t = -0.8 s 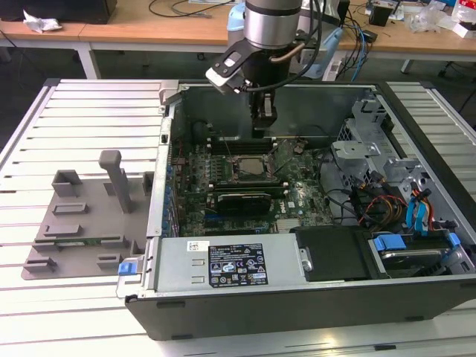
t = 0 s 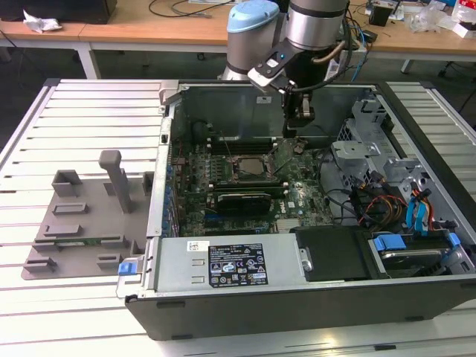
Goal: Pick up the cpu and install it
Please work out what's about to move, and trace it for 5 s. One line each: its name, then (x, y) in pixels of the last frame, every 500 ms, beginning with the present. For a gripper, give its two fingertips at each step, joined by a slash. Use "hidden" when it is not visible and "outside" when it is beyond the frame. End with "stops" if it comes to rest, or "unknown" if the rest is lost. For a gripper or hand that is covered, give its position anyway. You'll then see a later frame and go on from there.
metal CPU socket cover plate: (280, 158) (278, 158) (276, 157) (274, 156) (272, 156) (266, 155) (256, 164) (252, 167) stops
gripper: (283, 141)/(283, 141) (296, 142)/(296, 142) (298, 149)/(298, 149) (297, 150)/(297, 150) (290, 151)/(290, 151) (280, 151)/(280, 151) (274, 152)/(274, 151) (266, 156)/(266, 155) (249, 164)/(249, 164) (242, 169)/(242, 169) (246, 169)/(246, 169)

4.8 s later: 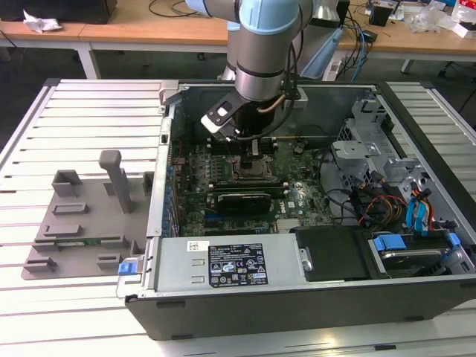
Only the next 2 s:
gripper: (242, 169)/(242, 169) (250, 167)/(250, 166) (251, 159)/(251, 159) (252, 150)/(252, 150) (253, 148)/(253, 148)

